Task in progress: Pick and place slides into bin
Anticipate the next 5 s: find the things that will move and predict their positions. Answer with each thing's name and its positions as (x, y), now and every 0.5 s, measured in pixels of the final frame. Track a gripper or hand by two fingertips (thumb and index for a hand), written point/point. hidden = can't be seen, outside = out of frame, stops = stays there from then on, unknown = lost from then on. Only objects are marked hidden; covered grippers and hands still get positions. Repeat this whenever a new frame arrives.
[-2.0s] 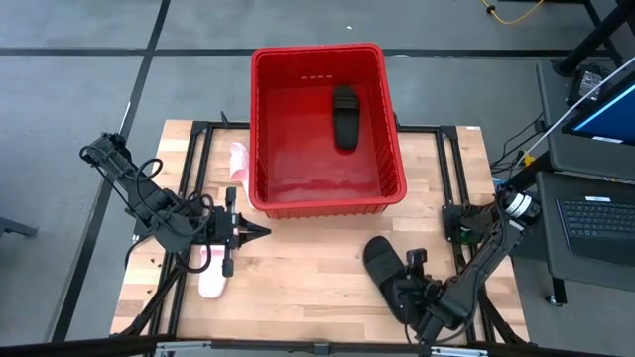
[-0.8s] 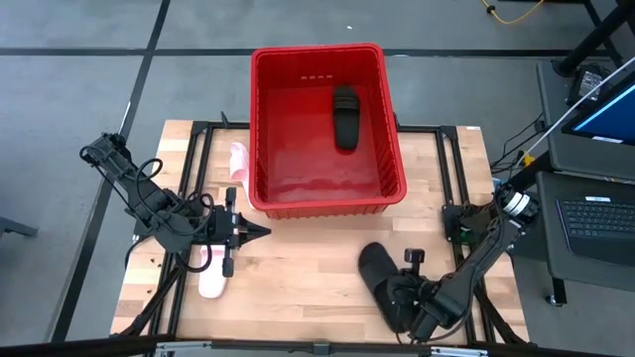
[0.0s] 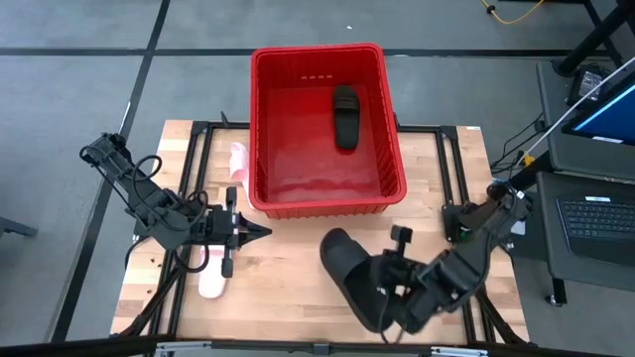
black slide sandal: (357, 281) (338, 232) (322, 188) (317, 172) (317, 171) (317, 169) (317, 167) (317, 166) (315, 162) (307, 150) (300, 128)
robot's left gripper: (272, 232)/(272, 232) (273, 224)/(273, 237) (291, 182)/(296, 194) (309, 167)/(313, 179) (318, 157)/(321, 168) (311, 145)/(314, 156) (311, 143)/(314, 153) (314, 150)/(314, 151) (310, 145)/(310, 145) (308, 139)/(308, 139) (290, 103)/(290, 104)
robot's right gripper: (368, 258)/(368, 257) (349, 223)/(349, 222) (336, 170)/(336, 170) (332, 156)/(332, 156) (332, 156)/(333, 156) (333, 156)/(333, 156) (332, 157)/(332, 157) (331, 159)/(331, 159) (325, 165)/(331, 155) (329, 165)/(334, 158) (339, 159)/(339, 159)

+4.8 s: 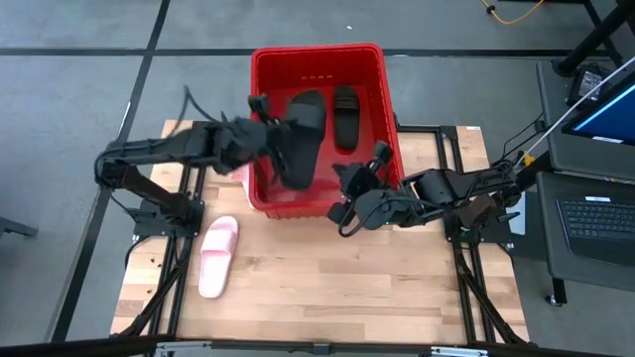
black slide sandal: (302, 140) (297, 109) (303, 100) (311, 102) (313, 105) (314, 109) (313, 112) (310, 114) stops
human hand: outside outside outside (259, 337)/(248, 326) (267, 327)/(256, 316) (276, 313)/(265, 302) (276, 308)/(265, 297) (275, 304)/(263, 293) (273, 302)/(261, 291) stops
robot's left gripper: (297, 120)/(297, 121) (291, 89)/(292, 90) (295, 79)/(295, 80) (304, 84)/(304, 84) (308, 87)/(308, 88) (310, 93)/(310, 94) (308, 98)/(308, 98) (306, 101)/(306, 101) (304, 100)/(305, 100) (301, 103)/(302, 105) (301, 102)/(303, 107)
robot's right gripper: (334, 166)/(335, 165) (345, 151)/(345, 151) (334, 168)/(334, 168) (364, 153)/(364, 153) (369, 154)/(369, 154) (369, 152)/(370, 151) stops

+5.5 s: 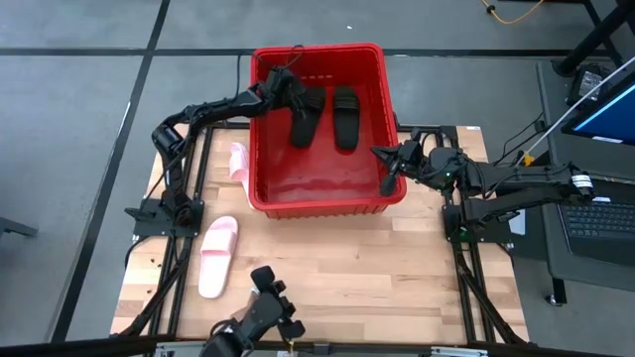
human hand: (267, 303)/(254, 293) (252, 323)/(240, 313) outside outside outside outside outside outside outside outside outside
robot's left gripper: (301, 92)/(304, 98) (297, 75)/(300, 82) (273, 106)/(274, 110) (264, 145)/(264, 145) (239, 208)/(239, 208) (224, 242)/(224, 242) (213, 272)/(213, 272) (215, 269)/(215, 269) (212, 270)/(213, 272) (220, 267)/(220, 277) (223, 271)/(224, 281)
robot's right gripper: (370, 148)/(370, 148) (369, 149)/(370, 148) (369, 150)/(370, 150) (366, 155)/(366, 155) (357, 164)/(357, 164) (353, 176)/(353, 175) (352, 181)/(353, 181) stops

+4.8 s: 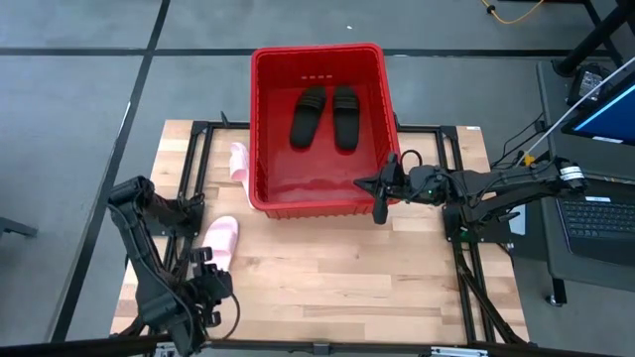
pink slide sandal: (218, 257) (218, 257) (218, 257) (218, 256) (218, 256) (219, 259) (229, 273) (252, 271) (274, 254) (297, 213) (297, 186)
robot's left gripper: (222, 271)/(224, 281) (212, 251)/(215, 261) (209, 245)/(210, 254) (213, 245)/(214, 254) (217, 239)/(218, 247) (217, 243)/(217, 243) (223, 262)/(223, 262) (247, 259)/(247, 259) (274, 243)/(274, 243) (292, 207)/(292, 207) (292, 178)/(292, 178)

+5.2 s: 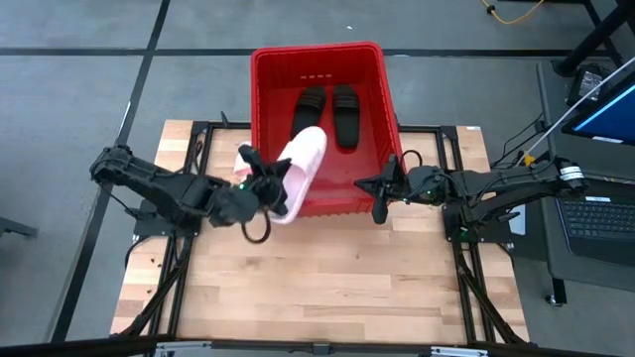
pink slide sandal: (297, 175) (300, 157) (304, 139) (304, 148) (308, 163) (309, 170) stops
robot's left gripper: (291, 160)/(291, 160) (289, 124)/(289, 124) (298, 118)/(298, 118) (297, 134)/(297, 135) (305, 152)/(305, 152) (307, 160)/(307, 160) (307, 160)/(307, 161) (301, 166)/(302, 166) (316, 167)/(316, 167) (310, 166)/(311, 166) (310, 165)/(310, 165)
robot's right gripper: (354, 184)/(354, 183) (355, 170)/(355, 169) (357, 156)/(358, 156) stops

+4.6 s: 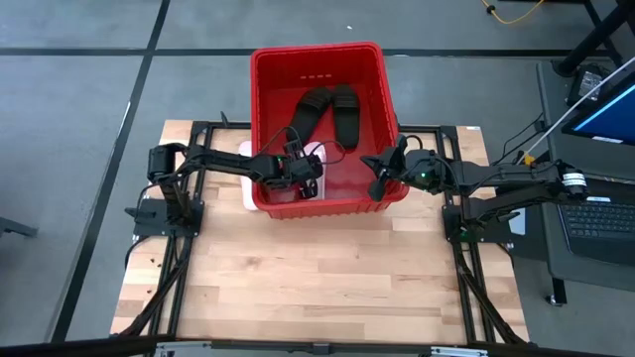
robot's left gripper: (310, 165)/(310, 165) (310, 164)/(310, 165) (309, 164)/(310, 165) (312, 161)/(314, 166) (324, 154)/(326, 161) (327, 131)/(328, 138) (292, 118)/(292, 119) (278, 136)/(278, 136) (249, 149)/(249, 149) (241, 170)/(241, 170) (234, 176)/(234, 176)

